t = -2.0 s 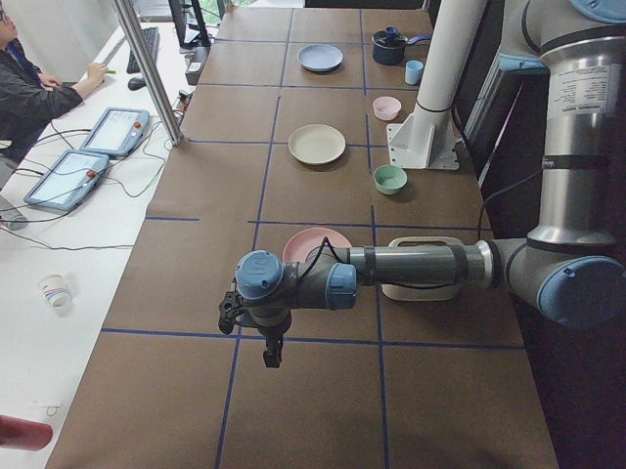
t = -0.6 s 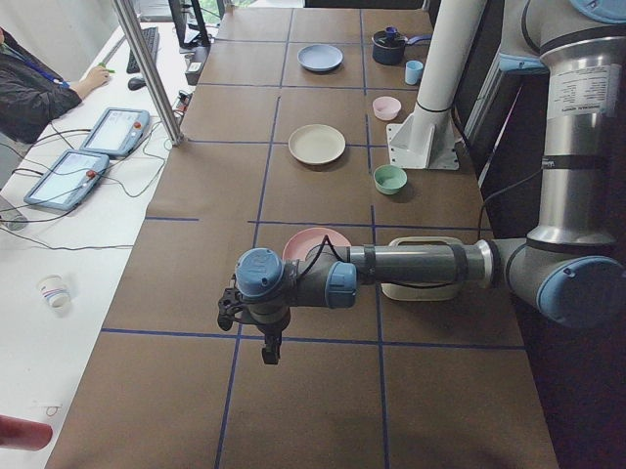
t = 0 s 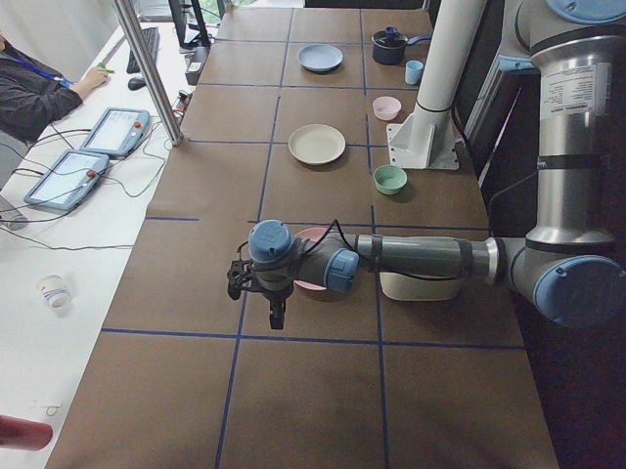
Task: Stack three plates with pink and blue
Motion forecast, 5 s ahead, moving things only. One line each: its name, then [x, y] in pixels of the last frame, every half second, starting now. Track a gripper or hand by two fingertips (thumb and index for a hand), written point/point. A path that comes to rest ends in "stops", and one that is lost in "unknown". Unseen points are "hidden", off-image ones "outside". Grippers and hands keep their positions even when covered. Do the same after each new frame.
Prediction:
pink plate: [318, 258] [318, 258] [318, 258] [317, 255] [309, 235] [301, 216] [294, 179] [297, 150] [313, 141] stops
left gripper: [277, 329]/[276, 324] [298, 310]/[297, 305] [314, 297]/[313, 292] [314, 293]/[314, 288] [310, 273]/[310, 268] [306, 253]/[305, 249] [302, 211]/[301, 207] [307, 176]/[306, 172] [323, 162]/[322, 158] stops

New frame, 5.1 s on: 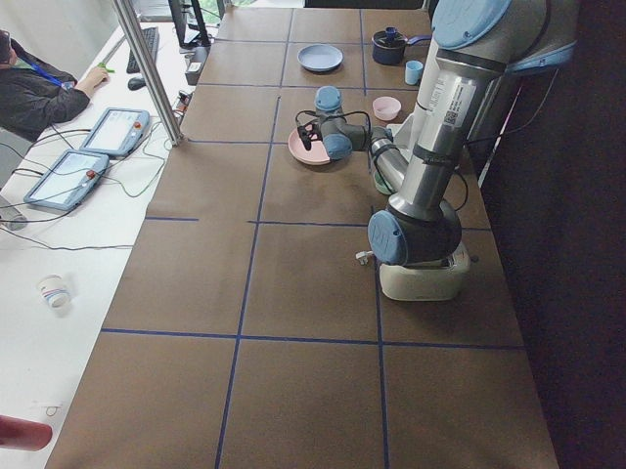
blue plate: [320, 58] [320, 58] [320, 58] [320, 57] [321, 57] [322, 57] [310, 47] [297, 41] [287, 48] [293, 71] [304, 99]
left gripper: [327, 161]/[326, 156] [328, 162]/[326, 158] [329, 164]/[327, 159] [329, 164]/[327, 160] [327, 165]/[325, 161] [326, 165]/[324, 161] [315, 191]/[314, 187] [302, 219]/[302, 215] [287, 245]/[286, 241] [280, 261]/[279, 256] [276, 274]/[275, 269]
right gripper: outside outside outside [320, 44]/[320, 41] [321, 46]/[321, 43] [322, 49]/[322, 46] [310, 39]/[310, 36] [299, 31]/[299, 28] [290, 38]/[290, 35] [296, 59]/[296, 56] [307, 85]/[307, 82]
human hand: [100, 67]/[108, 71] [92, 67]/[100, 69] [85, 66]/[92, 67] [82, 66]/[88, 67] [83, 68]/[89, 72] [85, 70]/[91, 76] [82, 69]/[88, 76] stops

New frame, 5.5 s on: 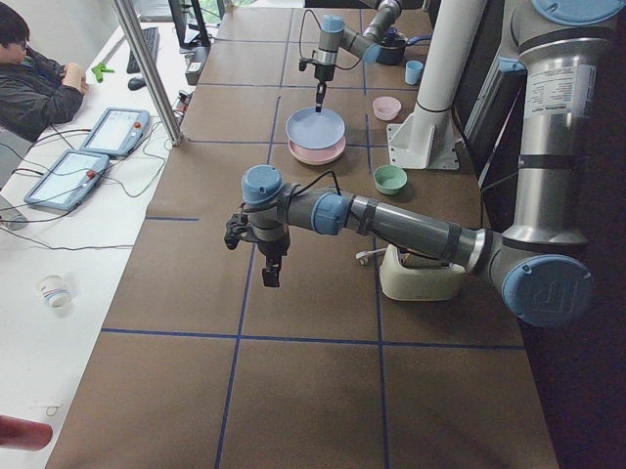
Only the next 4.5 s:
blue plate: [315, 128] [316, 134] [317, 139] stops
left gripper: [272, 287]/[270, 282] [272, 287]/[270, 282] [273, 286]/[271, 282] [267, 313]/[265, 307] [267, 332]/[266, 327] [273, 341]/[271, 335] [279, 349]/[277, 343] [282, 354]/[280, 348] stops
right gripper: [318, 112]/[318, 109] [316, 112]/[316, 109] [314, 112]/[314, 108] [302, 83]/[303, 79] outside outside outside outside outside outside

